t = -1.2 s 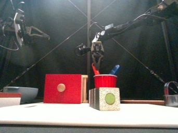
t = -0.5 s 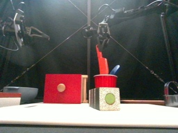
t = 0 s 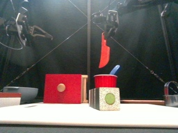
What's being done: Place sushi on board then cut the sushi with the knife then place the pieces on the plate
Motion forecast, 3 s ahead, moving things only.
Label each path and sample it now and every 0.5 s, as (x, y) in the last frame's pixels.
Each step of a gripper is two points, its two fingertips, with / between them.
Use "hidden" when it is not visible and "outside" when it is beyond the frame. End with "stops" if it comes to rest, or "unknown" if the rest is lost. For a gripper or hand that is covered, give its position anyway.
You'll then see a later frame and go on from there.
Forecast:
red plastic knife: (105, 53) (97, 46) (88, 39) (85, 36) (84, 36) (82, 32) (81, 31)
left gripper: (52, 37)/(52, 39) (62, 37)/(62, 43) (67, 36)/(67, 43) (70, 33)/(70, 41) (69, 28)/(69, 36) (69, 35)/(69, 43) (70, 36)/(70, 44)
right gripper: (105, 38)/(107, 39) (103, 32)/(105, 32) (100, 25)/(101, 27) (99, 22)/(100, 24) (100, 22)/(101, 24) (98, 18)/(99, 21) (97, 18)/(99, 20)

